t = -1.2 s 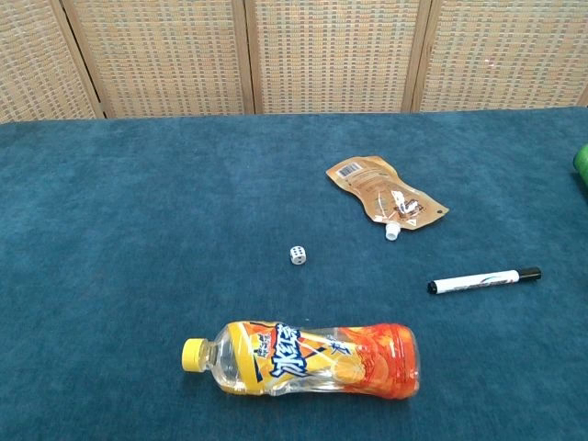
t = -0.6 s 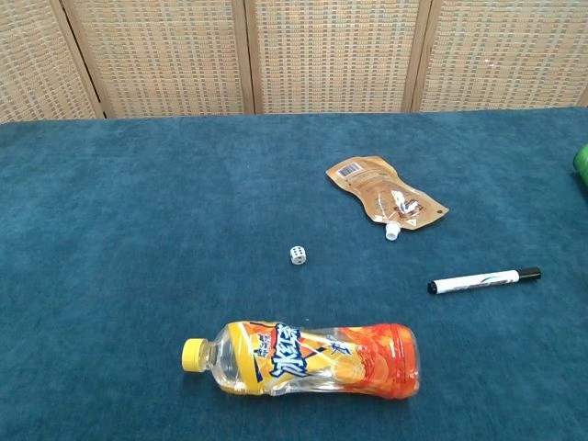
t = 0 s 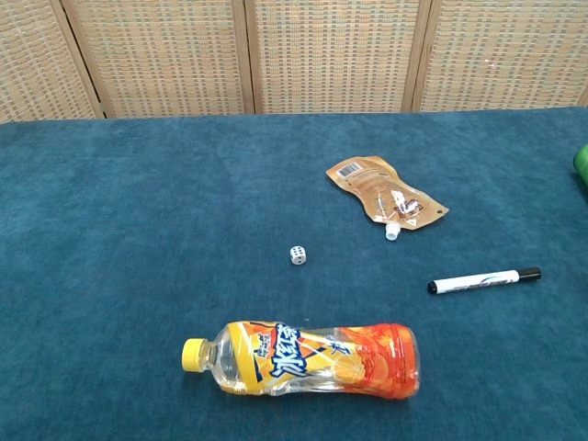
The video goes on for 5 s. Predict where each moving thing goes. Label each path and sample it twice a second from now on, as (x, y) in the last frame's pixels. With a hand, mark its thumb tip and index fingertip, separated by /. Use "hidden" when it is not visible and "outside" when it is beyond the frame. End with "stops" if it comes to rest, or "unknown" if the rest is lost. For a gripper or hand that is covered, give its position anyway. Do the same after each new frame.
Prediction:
five-fingered robot hand: outside outside (524, 213)/(483, 118) (404, 240)/(371, 175) (354, 256)/(333, 217) (330, 256)/(313, 228) (306, 255)/(291, 229) (300, 262)/(285, 236) (298, 265)/(283, 240) (297, 265)/(284, 241) (297, 267)/(288, 247)

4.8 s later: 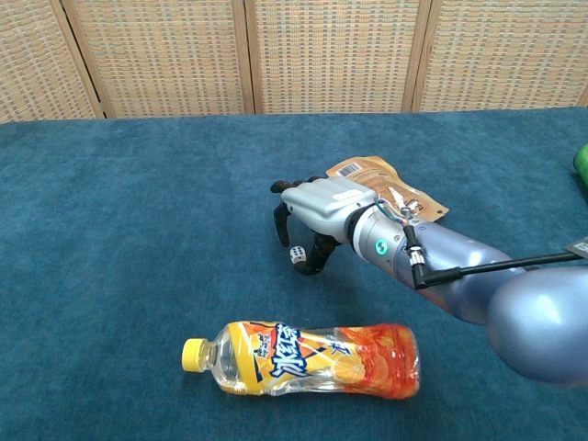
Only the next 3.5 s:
small white die: (298, 255) (299, 256) (300, 256) (302, 242) (318, 189) (338, 167) (324, 224) (291, 235)
five-fingered robot hand: (297, 266)/(286, 245) (298, 267)/(291, 249) (300, 265)/(294, 250) (303, 251)/(296, 235) (320, 198)/(313, 182) (342, 163)/(332, 143) (354, 161)/(333, 131) (377, 160)/(355, 128)

